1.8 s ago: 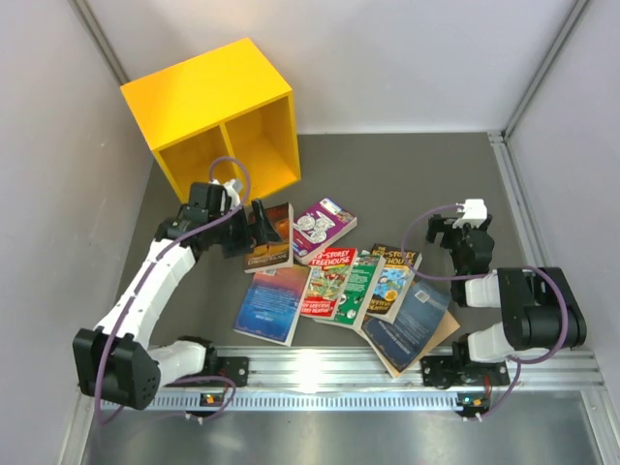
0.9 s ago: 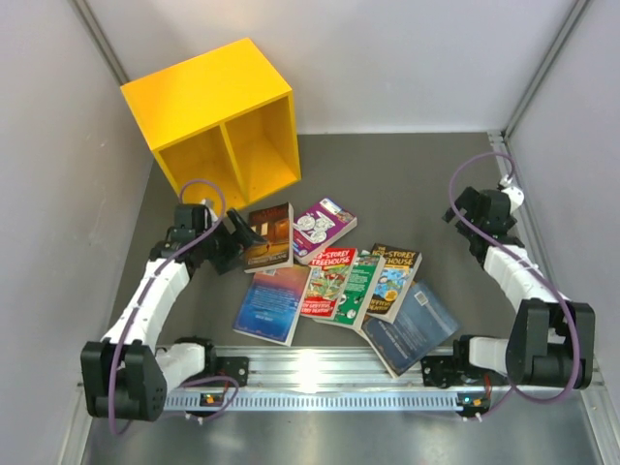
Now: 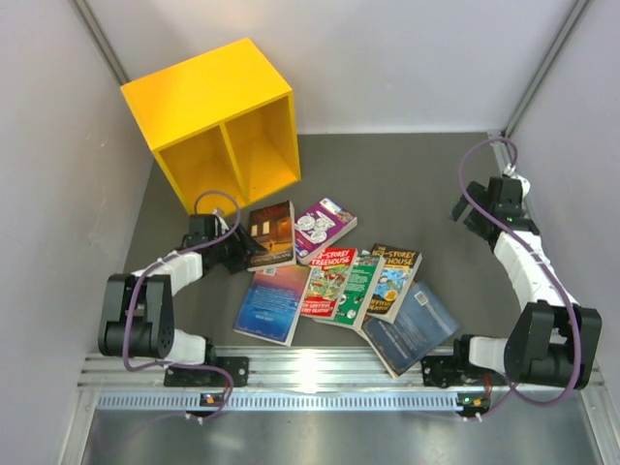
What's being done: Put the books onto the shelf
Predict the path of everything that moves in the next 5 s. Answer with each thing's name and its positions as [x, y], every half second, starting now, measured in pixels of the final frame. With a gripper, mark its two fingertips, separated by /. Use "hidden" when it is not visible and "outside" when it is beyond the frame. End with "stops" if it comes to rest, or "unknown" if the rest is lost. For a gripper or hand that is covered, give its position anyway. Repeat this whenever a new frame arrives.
dark brown book: [271, 235] [275, 211] [254, 171] [193, 106] [166, 86] [166, 100] [166, 106] stops
robot's left gripper: [253, 263]/[267, 251] [259, 249]/[261, 247] [254, 164]/[256, 162] [189, 83]/[192, 80] [160, 110]/[162, 106] [156, 127]/[158, 123] [135, 152]/[158, 123] [117, 173]/[144, 141] [140, 208]/[166, 179] [150, 212]/[177, 184] [157, 213]/[185, 187]
robot's right gripper: [457, 215]/[487, 232] [439, 223]/[465, 243] [407, 227]/[432, 245] [382, 237]/[409, 250] [372, 242]/[400, 251] [369, 246]/[399, 251] [368, 247]/[399, 251] [359, 235]/[389, 238] [347, 185]/[372, 195] [335, 226]/[357, 242] [331, 219]/[349, 240]

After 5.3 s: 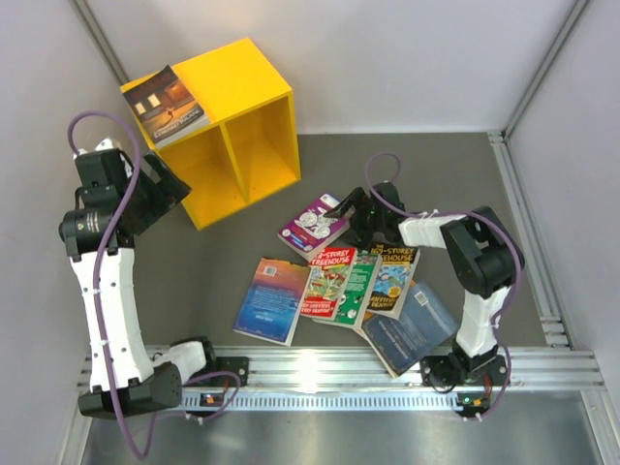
purple book: [318, 226] [316, 224] [316, 207] [315, 201] [314, 196] [240, 126] [159, 55] [164, 81] [164, 99] [160, 100] [159, 101]
robot's left gripper: [158, 214]/[188, 189] [162, 215]/[192, 190] [195, 190]/[222, 173] [270, 182]/[294, 174] [306, 185]/[312, 184] [214, 87]/[220, 83] [144, 44]/[144, 36] [152, 78]/[153, 70] [150, 94]/[152, 86] [143, 94]/[144, 86] [138, 103]/[145, 83]
robot's right gripper: [325, 217]/[340, 237] [333, 226]/[335, 228] [332, 204]/[335, 205] [340, 197]/[340, 198] [338, 196]/[337, 198] [347, 188]/[348, 197] [350, 208]/[353, 218] [348, 208]/[352, 218] [345, 209]/[350, 220] stops

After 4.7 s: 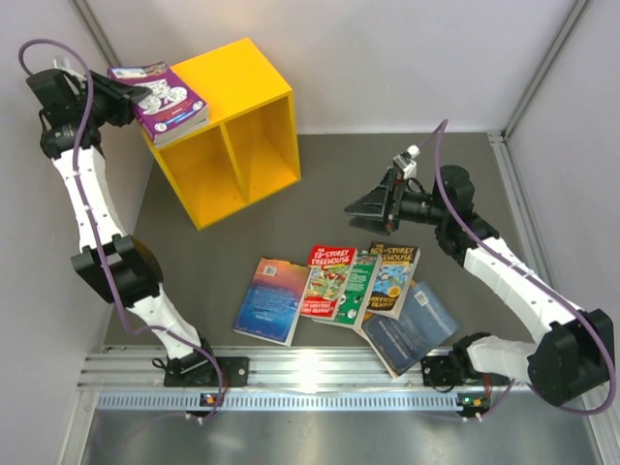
robot's left gripper: [146, 98]/[147, 90] [128, 107]/[142, 79] [104, 116]/[126, 89] [109, 100]/[109, 100] [126, 123]/[126, 123] [132, 122]/[132, 122] [133, 108]/[133, 108] [121, 125]/[121, 125] [197, 239]/[219, 216] [229, 267]/[253, 248] [235, 279]/[259, 263]
robot's right gripper: [344, 210]/[350, 221] [342, 211]/[348, 223] [339, 212]/[346, 225] [339, 215]/[346, 227] [341, 223]/[348, 236] [340, 224]/[348, 237] [340, 224]/[348, 237] [340, 226]/[348, 238] [311, 251]/[329, 262] [291, 306]/[317, 314] [264, 309]/[289, 323]

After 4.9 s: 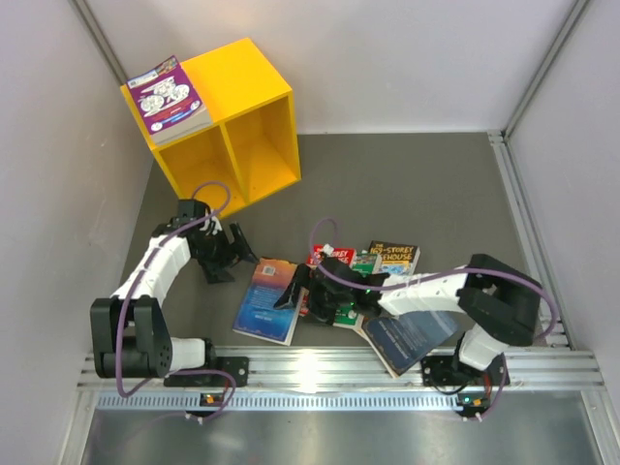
blue and orange book: [272, 301] [266, 301] [261, 300] [257, 298] [254, 296] [259, 296] [289, 276] [329, 245] [321, 231] [310, 184] [238, 102]
red Treehouse book: [325, 283] [325, 283] [325, 280] [325, 268] [325, 259] [327, 257] [327, 247] [327, 233] stops
robot's left gripper: [234, 279]/[258, 263] [236, 282]/[260, 267] [238, 284]/[261, 270] [242, 288]/[263, 272] [219, 275]/[244, 260] [233, 292]/[257, 280] [249, 289]/[273, 275] [269, 243]/[293, 227] [296, 221]/[303, 214] [301, 192]/[305, 188] [176, 36]/[175, 29]
robot's right gripper: [275, 307]/[300, 320] [261, 309]/[286, 325] [245, 306]/[271, 320] [282, 302]/[295, 309] [266, 297]/[294, 306] [256, 294]/[281, 304] [284, 293]/[290, 295] [336, 248]/[342, 250] [326, 231]/[328, 235] [327, 214]/[333, 229] [356, 227]/[359, 235]

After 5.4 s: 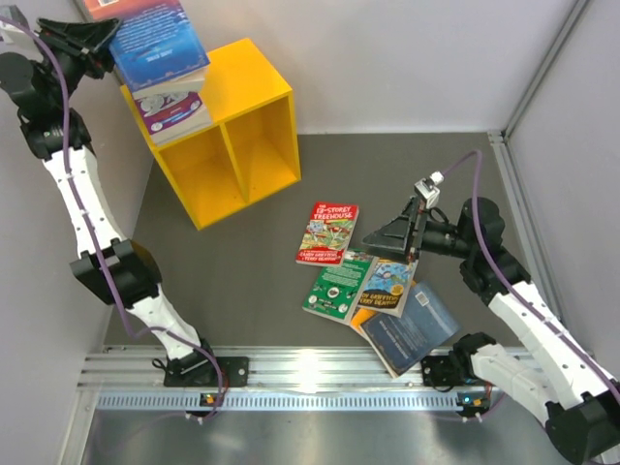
blue and orange book: [147, 34] [165, 79] [166, 87] [167, 93] stops
red Treehouse book: [327, 233] [327, 233] [327, 233] [327, 233] [327, 233] [327, 233] [327, 233] [326, 233] [320, 233] [314, 217] [313, 190]
black and yellow Treehouse book: [388, 277] [388, 277] [388, 277] [388, 277] [388, 277] [388, 277] [394, 274] [409, 264] stops
robot's left gripper: [121, 26]/[116, 17] [142, 75]/[139, 66] [141, 81]/[141, 72] [143, 93]/[143, 78] [117, 92]/[123, 60] [78, 102]/[95, 67] [132, 154]/[153, 122] [133, 165]/[159, 135] [136, 165]/[163, 136] [168, 148]/[196, 125] [252, 153]/[273, 141]
robot's right gripper: [363, 238]/[368, 249] [360, 240]/[367, 252] [360, 241]/[367, 252] [361, 241]/[367, 253] [361, 240]/[367, 253] [356, 235]/[368, 250] [353, 231]/[377, 245] [338, 221]/[359, 236] [332, 231]/[335, 233] [331, 212]/[332, 213] [335, 175]/[335, 176]

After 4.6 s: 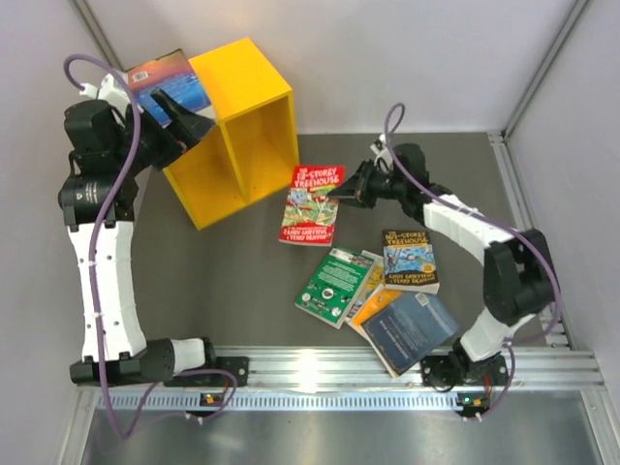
red Treehouse book: [312, 204] [314, 184] [256, 126] [197, 68] [159, 42] [158, 71] [157, 79] [156, 86] stops
robot's left gripper: [186, 142]/[212, 122] [269, 158]/[289, 148] [307, 171]/[309, 170] [232, 74]/[235, 71] [117, 26]/[116, 21] [135, 65]/[134, 60] [134, 75]/[135, 70] [128, 85]/[132, 54] [97, 99]/[115, 68] [51, 86]/[80, 51] [122, 140]/[148, 113]
robot's right gripper: [329, 197]/[330, 198] [336, 178]/[336, 178] [342, 183]/[342, 184] [363, 183]/[351, 198] [363, 217]/[359, 232] [361, 220]/[359, 236] [360, 226]/[360, 244] [360, 227]/[360, 244] [360, 227]/[360, 244] [359, 227]/[373, 241] [368, 277]/[395, 288]

